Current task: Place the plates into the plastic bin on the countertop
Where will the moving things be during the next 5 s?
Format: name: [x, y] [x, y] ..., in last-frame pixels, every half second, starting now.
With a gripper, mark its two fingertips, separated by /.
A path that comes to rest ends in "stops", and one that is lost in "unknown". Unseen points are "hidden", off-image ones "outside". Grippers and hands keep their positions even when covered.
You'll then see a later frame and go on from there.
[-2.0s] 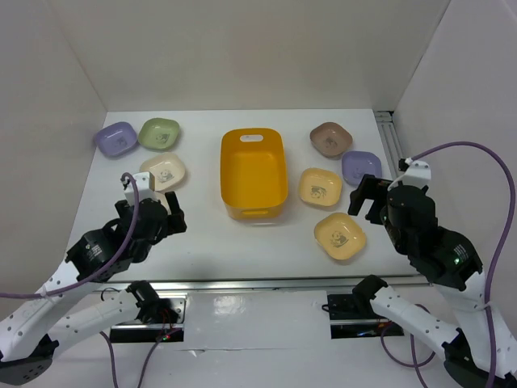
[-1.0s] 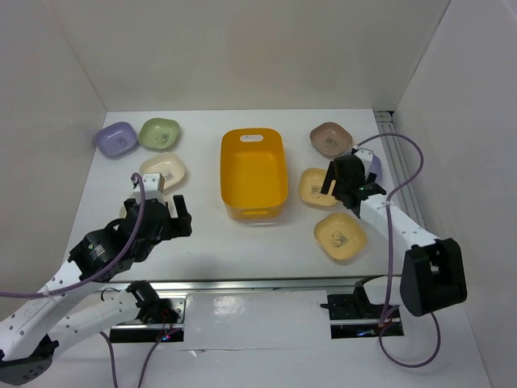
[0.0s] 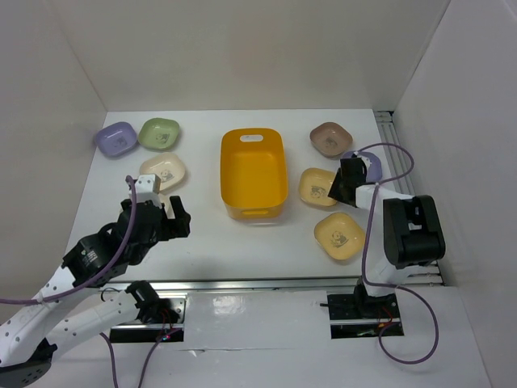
yellow square plate: [320, 187] [314, 177] [316, 144] [277, 132] [257, 150] [256, 165] [252, 166] stops
cream square plate: [145, 211] [145, 211] [145, 211] [145, 211] [145, 211] [145, 211] hidden [145, 211] [147, 212] [145, 230] [177, 193]
robot's left gripper: [159, 216]/[189, 215] [158, 216]/[188, 215] [158, 216]/[188, 215] [159, 216]/[189, 214] [158, 216]/[188, 215] [158, 216]/[189, 215] [150, 217]/[181, 210] [159, 215]/[183, 201] [161, 213]/[175, 201] [158, 215]/[159, 214] [186, 165]/[187, 164]
robot's right gripper: [333, 194]/[343, 198] [333, 183]/[333, 183] [340, 150]/[340, 150] [292, 132]/[292, 132] [278, 151]/[278, 151] [261, 154]/[274, 154] [267, 146]/[295, 144] [275, 176]/[301, 170] [262, 195]/[286, 186] [255, 197]/[280, 187] [272, 177]/[301, 172]

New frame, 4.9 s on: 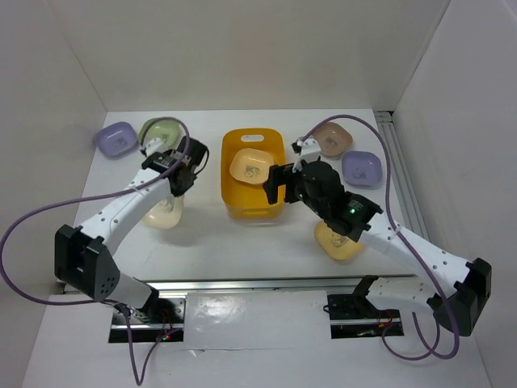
cream square plate: [164, 207] [220, 149] [240, 150] [254, 157] [254, 164] stops
cream square plate: hidden [163, 171] [163, 171] [163, 171] [163, 171] [163, 171] [163, 171] [167, 171] [176, 176] [201, 154] [236, 136]
robot's left gripper: [178, 186]/[179, 185] [238, 126]/[239, 125] [267, 135]/[268, 135] [271, 144]/[272, 144] [261, 150]/[282, 141] [191, 132]/[213, 112] [150, 178]/[163, 158] [156, 198]/[163, 185] [158, 189]/[158, 189] [181, 170]/[181, 170] [227, 139]/[227, 139]
robot's right gripper: [265, 184]/[292, 176] [310, 160]/[341, 163] [317, 163]/[348, 168] [313, 168]/[345, 171] [307, 170]/[339, 172] [297, 176]/[327, 176] [283, 185]/[311, 183] [281, 186]/[308, 183] [281, 186]/[308, 183] [286, 180]/[313, 178] [292, 176]/[320, 175]

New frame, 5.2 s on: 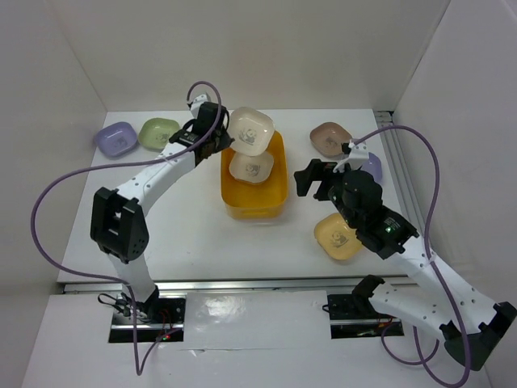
cream square plate: [250, 131] [249, 152] [250, 163] stops
purple square plate: [362, 168] [362, 168] [362, 168] [362, 168] [361, 168] [356, 166] [336, 155] [305, 136] [257, 137] [256, 154] [251, 162]
robot's left gripper: [227, 140]/[227, 140] [230, 154]/[233, 153] [218, 154]/[239, 144] [199, 195]/[225, 188] [199, 201]/[226, 196] [197, 201]/[224, 195] [194, 201]/[221, 194] [191, 201]/[217, 193] [187, 202]/[213, 193] [184, 204]/[211, 194] [184, 207]/[211, 198]
robot's right gripper: [297, 172]/[325, 172] [299, 173]/[328, 174] [308, 167]/[336, 172] [366, 168]/[386, 185] [366, 176]/[380, 188] [371, 181]/[373, 183] [368, 174]/[369, 174] [325, 146]/[326, 146] [282, 136]/[283, 136] [272, 146]/[280, 145] [300, 123]/[325, 128]

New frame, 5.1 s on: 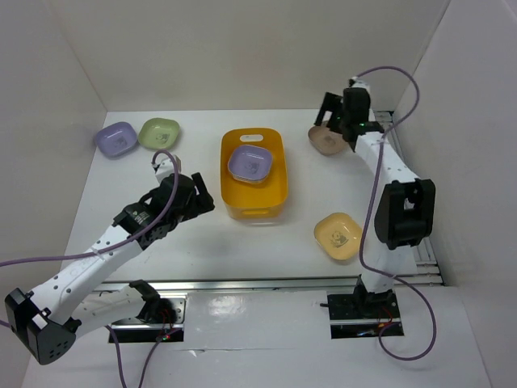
brown square plate: [330, 137] [330, 137] [331, 139] [319, 135] [285, 124] [247, 141] [247, 153] [250, 162] stops
robot's left gripper: [184, 207]/[211, 198] [185, 207]/[211, 198] [185, 207]/[211, 198] [185, 208]/[211, 199] [189, 212]/[215, 203] [190, 213]/[215, 203] [182, 212]/[207, 201] [168, 178]/[189, 160] [169, 148]/[189, 137] [166, 142]/[187, 136] [173, 144]/[179, 142]
robot's right gripper: [316, 119]/[341, 126] [339, 145]/[359, 155] [343, 148]/[353, 152] [349, 153]/[349, 153] [305, 121]/[305, 121] [267, 138]/[267, 138] [261, 144]/[272, 148] [236, 127]/[264, 129] [252, 185]/[276, 178] [242, 195]/[264, 187] [241, 195]/[264, 186]

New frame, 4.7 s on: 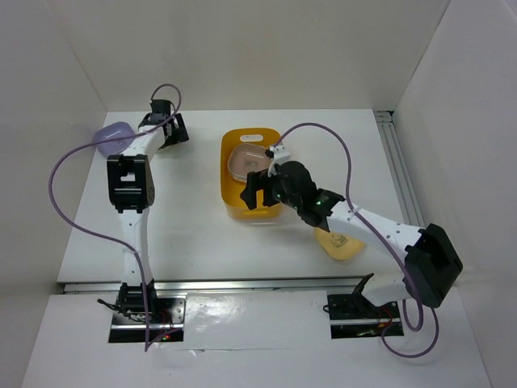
green square plate: [159, 133] [157, 148] [186, 155] [213, 171] [229, 177] [233, 175] [239, 173] [242, 178] [248, 148] [253, 145] [251, 160]
robot's left gripper: [163, 146]/[184, 140] [175, 142]/[175, 142] [201, 142]/[201, 142] [224, 147]/[224, 147] [245, 155]/[245, 155] [245, 153]/[245, 153] [248, 154]/[250, 152] [237, 155]/[258, 143] [197, 160]/[221, 146] [167, 176]/[194, 164] [164, 176]/[190, 161]
robot's right gripper: [241, 195]/[265, 186] [238, 197]/[262, 187] [236, 192]/[261, 183] [229, 190]/[252, 177] [226, 182]/[249, 170] [239, 174]/[249, 171] [244, 173]/[255, 171] [263, 165]/[265, 165] [267, 129]/[270, 130] [268, 139]/[274, 140] [246, 124]/[272, 126]

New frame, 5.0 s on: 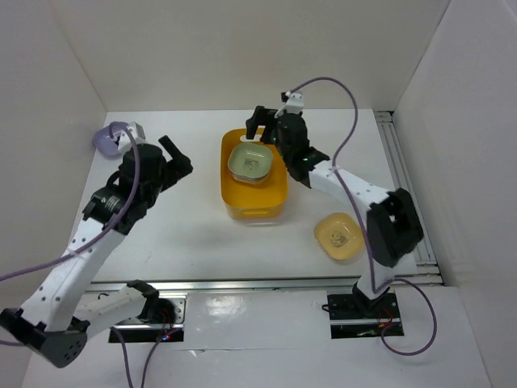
purple square plate: [115, 139] [115, 139] [115, 139] [115, 142] [120, 150] [203, 151] [245, 147] [249, 145] [250, 157] stops
robot's left gripper: [162, 174]/[187, 159] [131, 115]/[151, 99] [118, 137]/[137, 125] [134, 145]/[145, 138] [137, 133]/[137, 133] [242, 128]/[242, 128] [264, 158]/[264, 158] [269, 156]/[269, 156] [256, 151]/[274, 162] [305, 191]/[327, 210] [320, 215]/[337, 234]
robot's right gripper: [249, 121]/[275, 123] [278, 148]/[304, 146] [261, 191]/[284, 187] [258, 194]/[281, 190] [276, 178]/[302, 177] [319, 177]/[347, 181] [325, 181]/[353, 186] [325, 181]/[353, 186] [324, 182]/[352, 186] [358, 168]/[387, 177] [401, 166]/[429, 183]

